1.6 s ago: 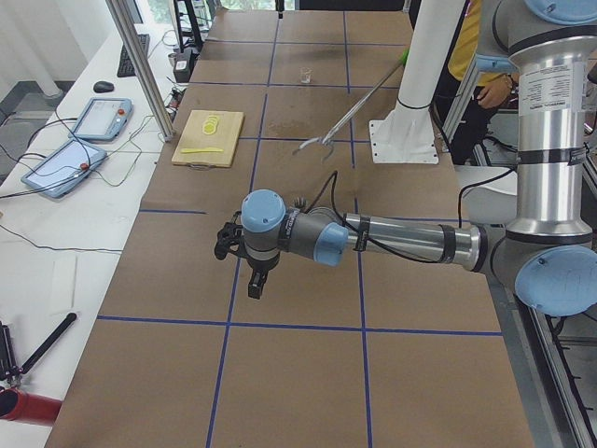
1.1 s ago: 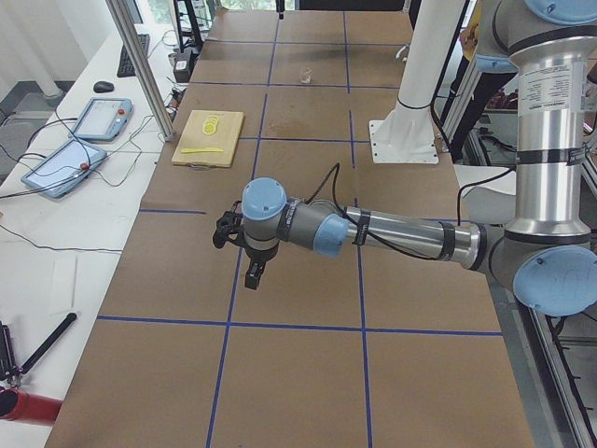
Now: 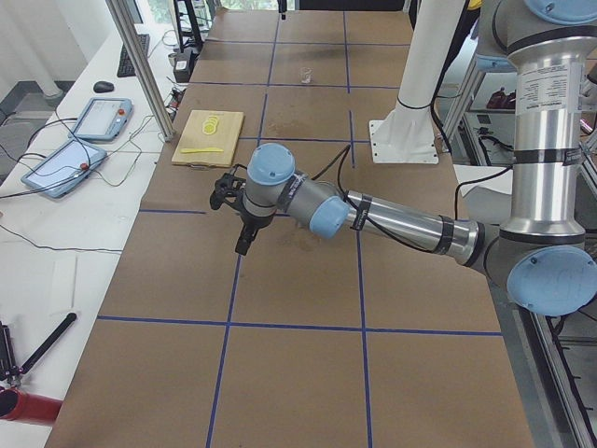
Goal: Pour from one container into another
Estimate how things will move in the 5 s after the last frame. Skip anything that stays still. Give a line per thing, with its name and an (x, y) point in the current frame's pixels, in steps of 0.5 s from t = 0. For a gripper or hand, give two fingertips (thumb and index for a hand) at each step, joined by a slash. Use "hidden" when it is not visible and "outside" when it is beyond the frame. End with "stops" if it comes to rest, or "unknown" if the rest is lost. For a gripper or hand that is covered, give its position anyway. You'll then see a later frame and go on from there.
robot's left gripper: (243, 249)/(257, 221) (241, 215)/(255, 191) (258, 204)/(267, 181) (281, 206)/(283, 183) (296, 209)/(296, 188) (302, 211)/(302, 190) (304, 220)/(303, 200) (300, 222)/(299, 204) (297, 226)/(296, 208) (296, 224)/(295, 209) (294, 220)/(294, 212)

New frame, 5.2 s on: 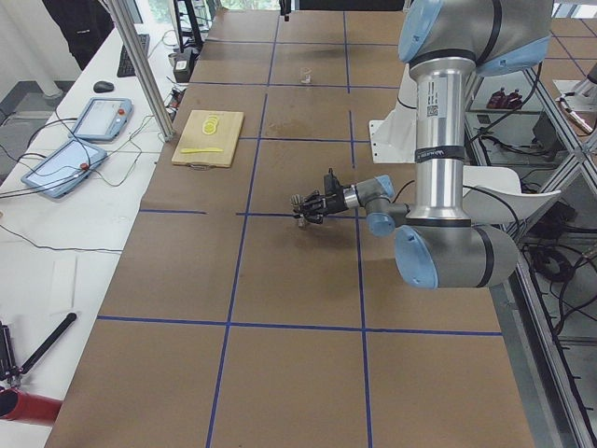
metal jigger: (298, 210) (296, 202) (293, 193) (290, 187) (287, 183) (285, 179) stops
robot's left gripper: (294, 217)/(294, 212) (293, 209)/(293, 205) (292, 201)/(293, 197) (281, 190)/(282, 186) (279, 186)/(280, 182) stops
robot's right gripper: (286, 24)/(282, 18) (281, 22)/(277, 16) (283, 34)/(278, 28) (292, 55)/(288, 48) (302, 63)/(300, 55) (313, 68)/(312, 59) (314, 74)/(313, 64) (313, 79)/(312, 69) (311, 81)/(311, 71) (304, 84)/(304, 74) (300, 85)/(301, 75)

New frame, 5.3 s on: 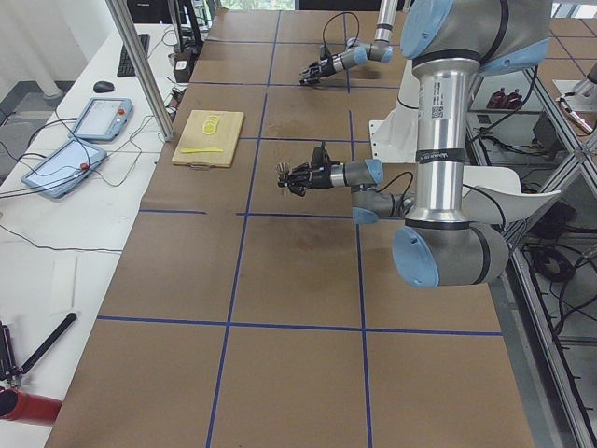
metal jigger: (284, 177) (280, 161) (276, 145) (276, 132) (281, 123) (286, 115) (286, 110) stops
small clear glass cup: (305, 76) (295, 74) (284, 72) (278, 70) (277, 69) (276, 67) (277, 69) (280, 70) stops
long reacher tool with green handle: hidden hidden hidden hidden hidden (58, 18) (56, 28) (46, 26) (31, 18) stops
hand on the left: outside outside outside outside outside (31, 5)/(30, 12) (53, 22)/(57, 28) (87, 65)/(93, 73) (102, 77)/(109, 83) (106, 81)/(113, 86) (106, 81)/(113, 86)
robot's left gripper: (278, 185)/(279, 180) (276, 175)/(278, 172) (272, 148)/(274, 145) (267, 133)/(269, 131) (273, 124)/(275, 122) (282, 121)/(284, 119) (283, 115)/(285, 112) stops
robot's right gripper: (299, 84)/(299, 77) (290, 76)/(290, 69) (276, 76)/(275, 69) (271, 79)/(269, 71) (271, 76)/(269, 67) (270, 76)/(267, 66) (271, 78)/(267, 67) (274, 80)/(270, 69) stops

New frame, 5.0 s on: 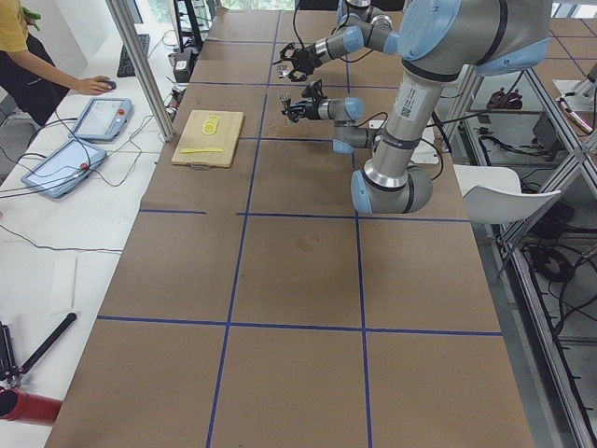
metal jigger: (286, 108) (286, 108) (286, 108) (286, 108) (285, 108) (283, 108) (282, 117) (283, 153) (284, 183) (285, 208) (288, 223)
small clear glass cup: (284, 70) (284, 69) (284, 69) (284, 68) (284, 63) (284, 59) (284, 55) stops
robot's left gripper: (283, 113)/(285, 110) (283, 113)/(285, 110) (283, 112)/(285, 110) (283, 112)/(285, 110) (283, 111)/(285, 109) (281, 108)/(283, 105) (278, 118)/(280, 115) (278, 152)/(281, 149) (276, 193)/(278, 189) (278, 216)/(279, 211) (284, 228)/(285, 223)
robot's right gripper: (277, 77)/(272, 65) (277, 77)/(272, 65) (277, 76)/(271, 65) (277, 74)/(271, 64) (275, 73)/(270, 61) (274, 72)/(271, 60) (278, 62)/(277, 53) (280, 57)/(279, 50) (279, 60)/(279, 54) stops

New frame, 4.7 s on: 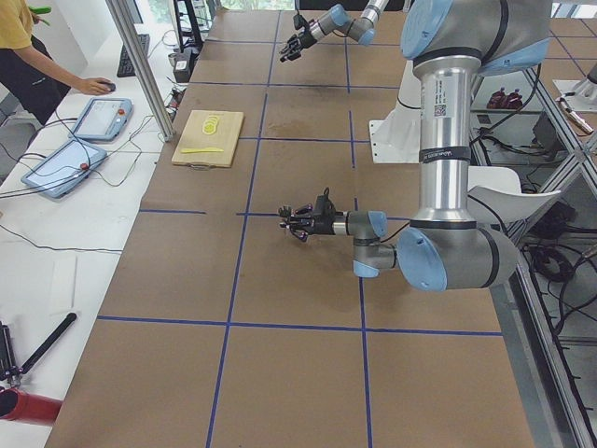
metal jigger: (285, 220) (289, 225) (290, 225) (292, 226) (293, 226) (295, 226) (296, 227) (296, 227) (296, 227) (296, 227) hidden
small clear glass cup: (285, 53) (285, 53) (285, 53) (285, 53) (285, 53) (285, 53) (285, 53) (286, 52) (290, 49) (296, 49) (300, 58)
robot's left gripper: (281, 224)/(282, 220) (285, 229)/(286, 224) (286, 229)/(287, 224) (287, 229)/(288, 225) (287, 230)/(289, 226) (288, 233)/(291, 223) (293, 241)/(301, 221) (315, 248)/(326, 227) (340, 275)/(353, 253) (309, 291)/(327, 270) (276, 288)/(295, 265)
robot's right gripper: (279, 62)/(279, 56) (279, 62)/(279, 56) (279, 62)/(279, 56) (279, 62)/(279, 56) (279, 62)/(278, 56) (279, 62)/(278, 56) (279, 62)/(278, 56) (279, 62)/(278, 56) (280, 60)/(280, 54) (290, 55)/(290, 50) (299, 66)/(298, 61)

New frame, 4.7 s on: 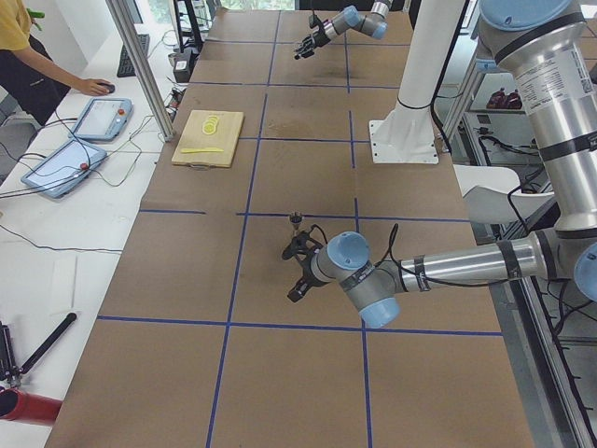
small clear glass cup: (299, 52) (301, 62) (303, 72) (304, 78) stops
hand on the left: (104, 82)/(110, 88) (104, 82)/(110, 88) (104, 82)/(110, 88) (104, 82)/(110, 88) (104, 82)/(110, 88) (104, 82)/(110, 88) (104, 82)/(110, 87) (95, 71)/(101, 77) (72, 46)/(77, 53) (53, 23)/(57, 31) (62, 20)/(62, 30)
hand on the right: (29, 18)/(33, 23) (30, 18)/(34, 23) (31, 18)/(36, 23) (32, 18)/(36, 23) (32, 18)/(36, 23) (32, 18)/(36, 23) (31, 18)/(35, 23) (33, 17)/(36, 22) (37, 14)/(41, 19) (43, 12)/(48, 17) (63, 12)/(68, 19)
robot's left gripper: (292, 293)/(310, 271) (268, 282)/(286, 259) (264, 274)/(282, 251) (257, 265)/(275, 242) (262, 269)/(279, 245) (265, 280)/(279, 254) (255, 293)/(268, 265) (230, 295)/(241, 261) (257, 306)/(263, 271) (253, 308)/(262, 275) (258, 314)/(267, 281)
robot's right gripper: (294, 60)/(294, 55) (300, 72)/(300, 67) (298, 83)/(298, 76) (299, 83)/(298, 73) (303, 71)/(300, 61) (296, 46)/(293, 38) (284, 12)/(280, 3) (292, 3)/outside (299, 8)/(298, 0) (299, 12)/(298, 4) (299, 16)/(298, 8)

